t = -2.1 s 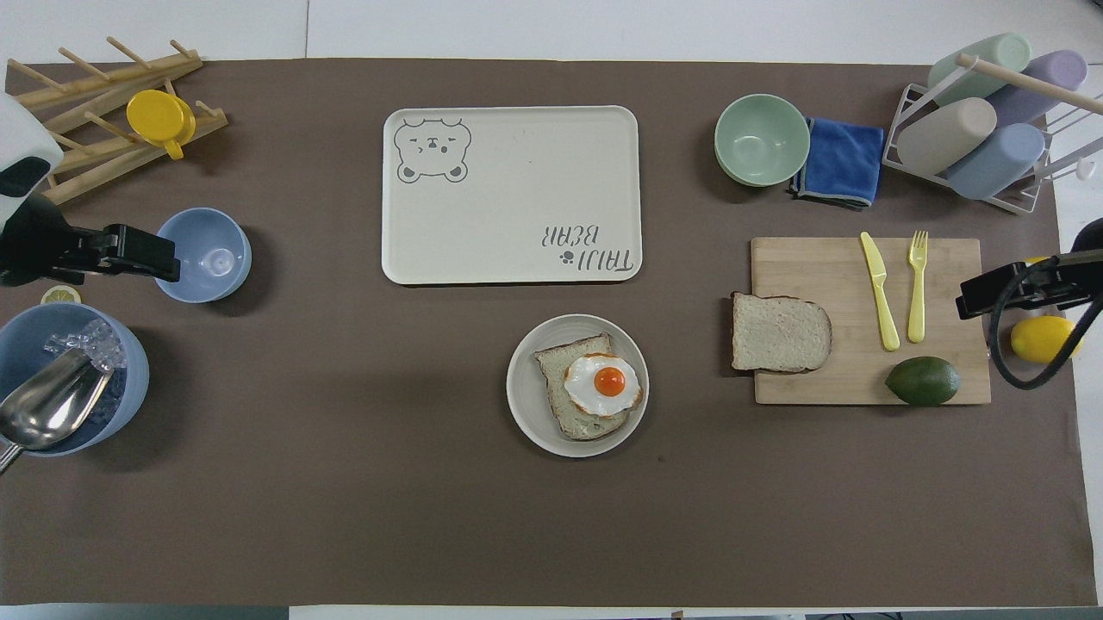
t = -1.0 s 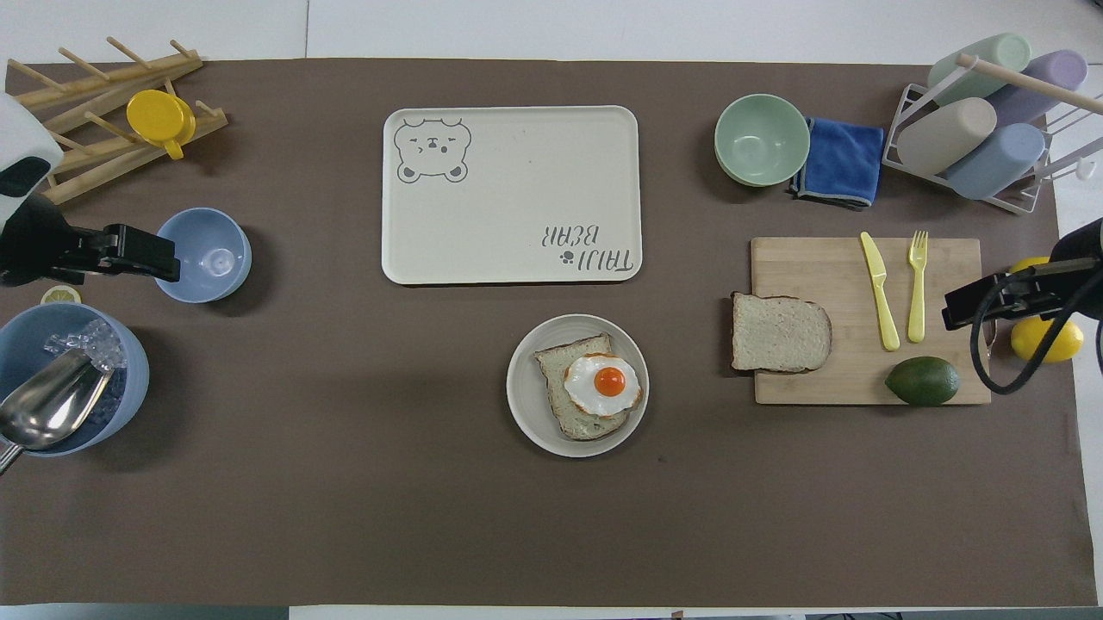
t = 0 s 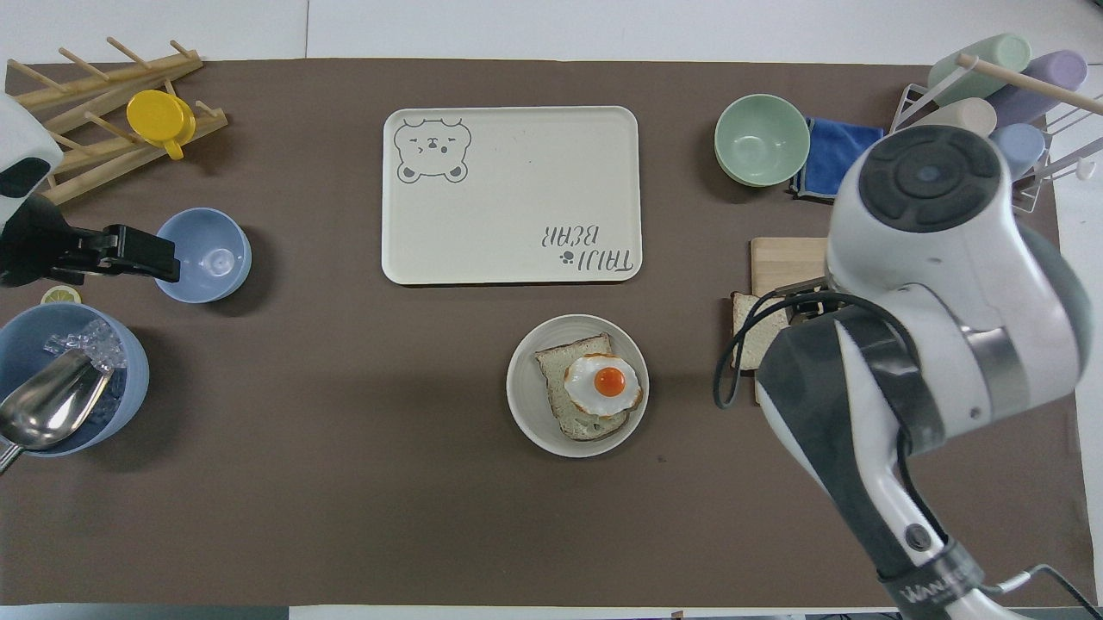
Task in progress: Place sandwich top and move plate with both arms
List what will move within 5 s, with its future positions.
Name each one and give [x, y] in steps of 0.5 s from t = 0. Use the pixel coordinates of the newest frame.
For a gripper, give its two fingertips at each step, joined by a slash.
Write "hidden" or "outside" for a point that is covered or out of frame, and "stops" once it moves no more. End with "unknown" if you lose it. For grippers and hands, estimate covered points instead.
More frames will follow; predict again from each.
plain bread slice: [781, 332] [781, 332] hidden [781, 332] [781, 332] [781, 332] [791, 331] [791, 332] [778, 338] [726, 351] [648, 367]
robot's right gripper: [903, 297]/[817, 313] [858, 288]/[785, 306] [816, 311]/[751, 324] [797, 313]/[734, 325] [783, 310]/[721, 321] [780, 316]/[721, 327] [777, 324]/[731, 332] [759, 328]/[752, 330] [757, 328]/[751, 329] [724, 366]/[718, 367] [627, 376]/[620, 377]

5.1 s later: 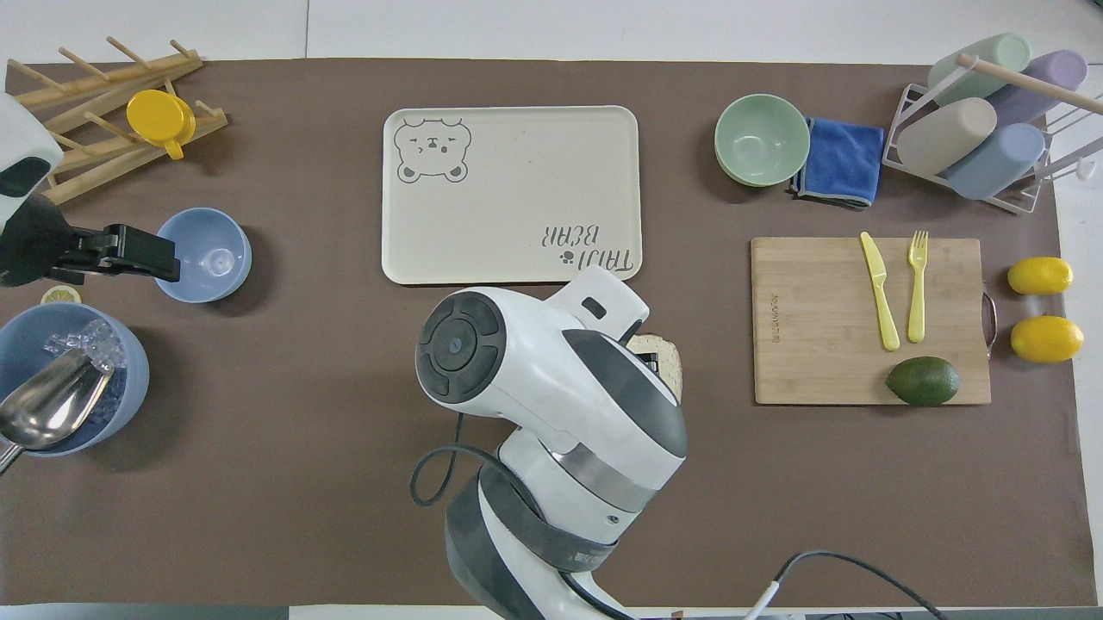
plain bread slice: [632, 370] [603, 376] [598, 377] stops
robot's left gripper: [169, 268]/[78, 272] [169, 268]/[78, 272] [169, 268]/[78, 272] [164, 268]/[73, 273] [152, 268]/[61, 274] [169, 270]/[81, 280] [321, 278]/[247, 289] [447, 302]/[384, 307] [488, 338]/[427, 336] [506, 358]/[452, 353] [521, 362]/[472, 358]
robot's right gripper: [620, 371]/[614, 372] [596, 375]/[590, 375] [577, 370]/[572, 371] [572, 372]/[562, 372] [579, 376]/[527, 378] [663, 321]/[589, 311] [878, 315]/[789, 298] [1019, 315]/[927, 307] [1074, 291]/[986, 294] [1039, 281]/[955, 278] [1040, 284]/[956, 280]

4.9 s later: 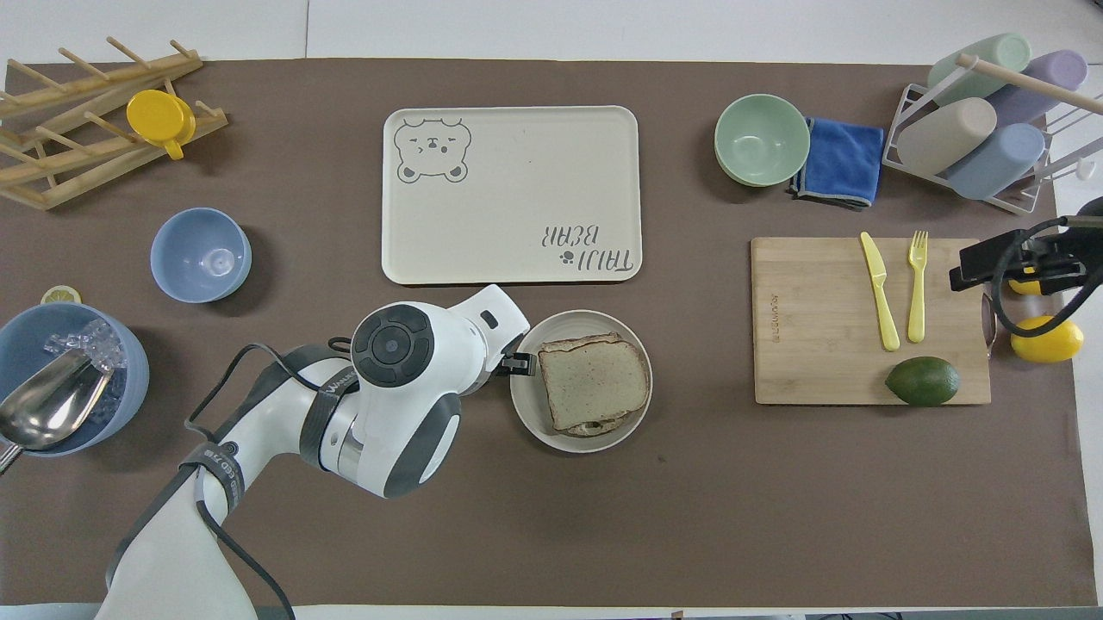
plain bread slice: [593, 382] [593, 382] [592, 380] [585, 371] [559, 332] [517, 247] [507, 193] stops
round white plate: [581, 381] [581, 381] [579, 378] [573, 368] [547, 332] [507, 251] [499, 197] stops
bread slice with egg topping: [588, 382] [588, 382] [586, 380] [580, 370] [554, 334] [516, 254] [507, 199] stops
robot's left gripper: [519, 361]/[470, 357] [520, 362]/[484, 360] [516, 367]/[510, 367] [512, 364]/[509, 365] [479, 331]/[476, 332] [433, 255]/[430, 255] [429, 200]/[426, 200] [434, 191]/[431, 192] [438, 202]/[435, 203] [422, 180]/[380, 189] [271, 173]/[203, 187]

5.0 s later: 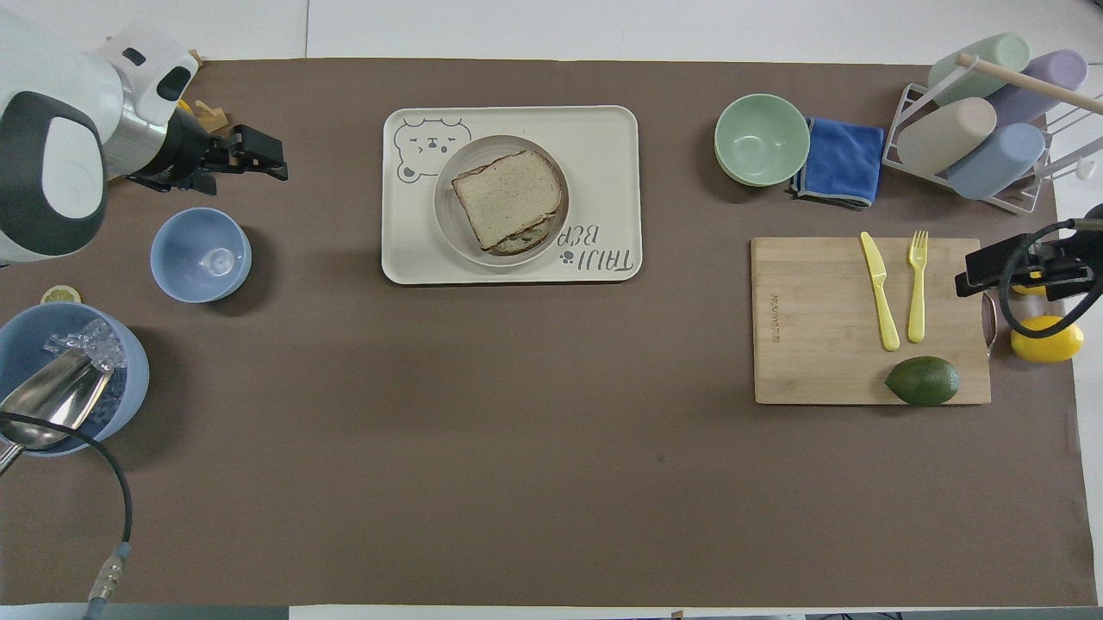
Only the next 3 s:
robot's left gripper: [279, 169]/[213, 184] [210, 221]/[130, 231] [146, 283]/[54, 293] [170, 296]/[72, 300] stops

